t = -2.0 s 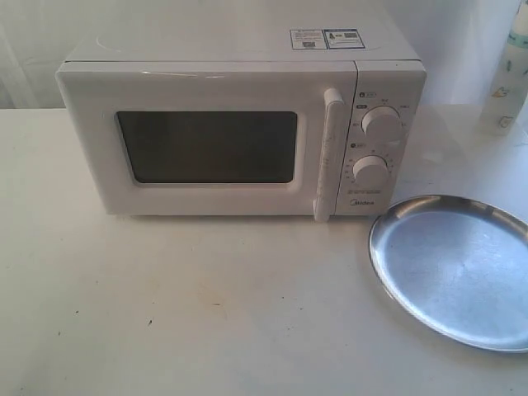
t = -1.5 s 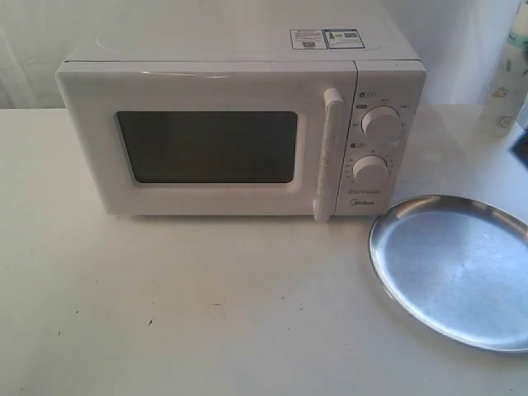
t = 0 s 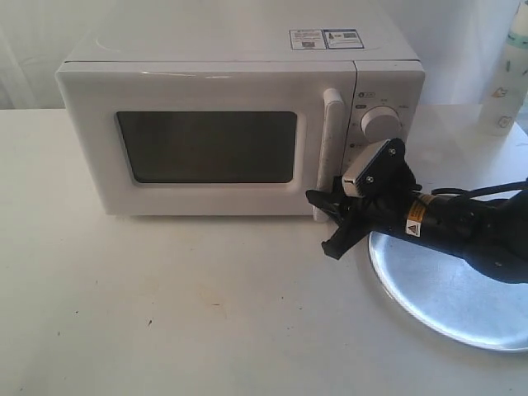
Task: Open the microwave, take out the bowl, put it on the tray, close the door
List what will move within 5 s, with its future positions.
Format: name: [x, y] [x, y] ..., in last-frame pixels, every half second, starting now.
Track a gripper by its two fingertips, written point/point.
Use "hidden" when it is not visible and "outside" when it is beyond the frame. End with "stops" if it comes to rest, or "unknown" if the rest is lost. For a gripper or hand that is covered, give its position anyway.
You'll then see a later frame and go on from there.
white microwave door: [210, 140] [209, 140] [208, 140] [206, 149] [205, 160] [195, 177] [167, 203] [113, 238] [48, 235] stops
cream ceramic bowl: hidden hidden hidden hidden hidden hidden [215, 141] [215, 141] [215, 141] hidden [216, 122]
black robot gripper: [334, 180]/[307, 195] [333, 179]/[307, 195] [333, 179]/[307, 195] [317, 198]/[299, 217] [297, 221]/[289, 244] [286, 222]/[281, 263] [254, 204]/[249, 249] [168, 173]/[167, 183] [130, 176]/[118, 200] [203, 140]/[172, 167] [203, 132]/[190, 144]

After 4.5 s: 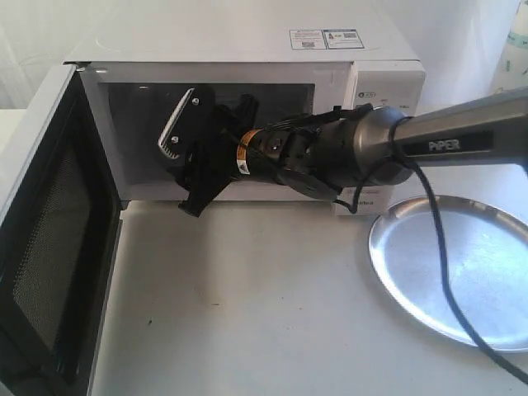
white microwave door: [51, 237] [50, 237] [50, 237] [50, 237] [50, 237] [50, 237] [50, 237] [52, 237] [125, 208] [202, 163] [210, 140]
cream ceramic bowl: hidden [216, 122] [349, 187] hidden [460, 200] [454, 226] [455, 229] [455, 230] hidden hidden [455, 230]
black robot gripper: [203, 140]/[172, 167] [203, 132]/[190, 144] [325, 185]/[312, 197] [433, 221]/[422, 233] [435, 198]/[419, 214] [433, 216]/[408, 238] outside outside outside [164, 169]/[147, 176] [172, 148]/[155, 155]

